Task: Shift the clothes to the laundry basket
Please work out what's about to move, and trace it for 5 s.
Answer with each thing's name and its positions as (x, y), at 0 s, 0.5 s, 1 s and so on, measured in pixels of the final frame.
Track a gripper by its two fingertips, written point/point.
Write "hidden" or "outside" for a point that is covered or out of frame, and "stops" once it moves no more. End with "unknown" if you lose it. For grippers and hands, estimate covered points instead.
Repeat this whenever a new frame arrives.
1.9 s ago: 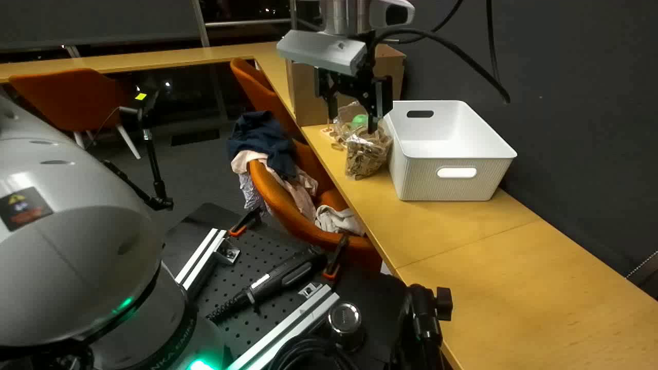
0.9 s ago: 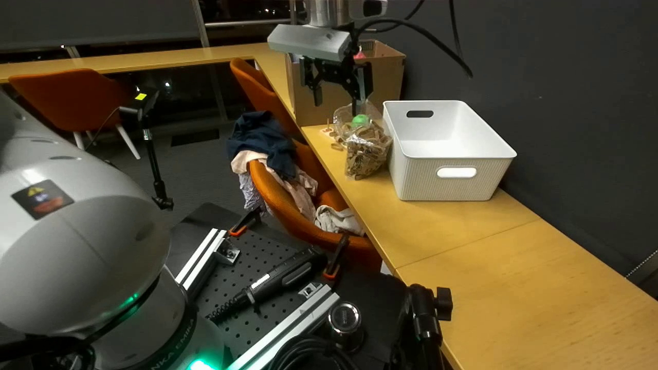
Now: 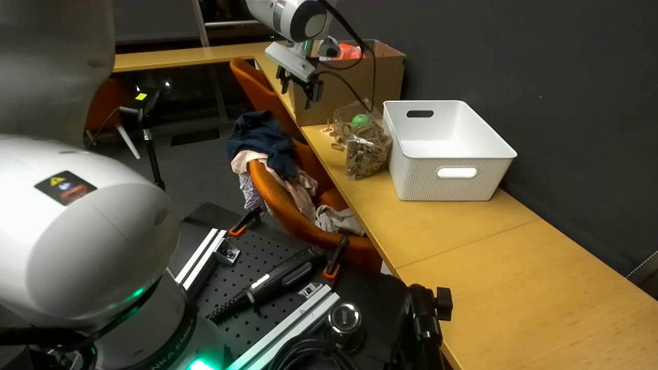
pale pink garment: (281, 180) (281, 180) (281, 180) (281, 180) (281, 180) (281, 180) (281, 180) (281, 180) (279, 177) (276, 173) (279, 163)
gripper: (308, 108)/(286, 94) (295, 123)/(276, 108) (283, 134)/(266, 117) (283, 134)/(266, 117) (267, 134)/(255, 117) (263, 149)/(256, 132) (263, 147)/(257, 130) (268, 156)/(263, 139) (262, 150)/(260, 141) (258, 145)/(257, 141) (256, 125)/(255, 122)

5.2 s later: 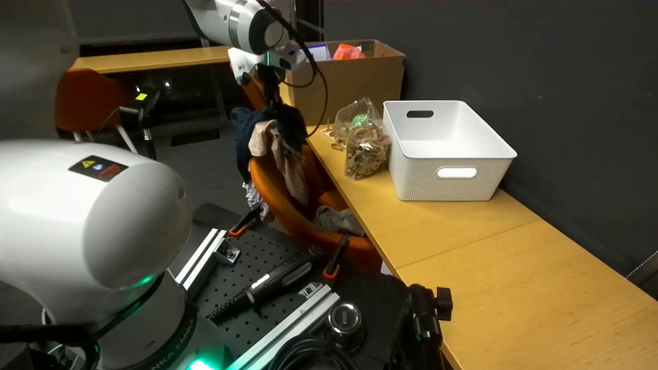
navy blue garment: (264, 133) (302, 114) (382, 104) (411, 85) (414, 100) (415, 118) (415, 136) (414, 152) stops
pale pink garment: (282, 157) (324, 150) (394, 132) (440, 89) (441, 98) (438, 110) (434, 126) (428, 145) stops
purple patterned cloth: (255, 198) (254, 194) (272, 221) hidden hidden hidden hidden hidden hidden hidden hidden
gripper: (274, 117)/(273, 114) (321, 85)/(320, 82) (387, 44)/(385, 41) outside outside (463, 21)/(456, 21) (428, 88)/(423, 87) (418, 124)/(409, 122) (411, 124)/(391, 115) (391, 113)/(369, 102) (384, 125)/(365, 111)

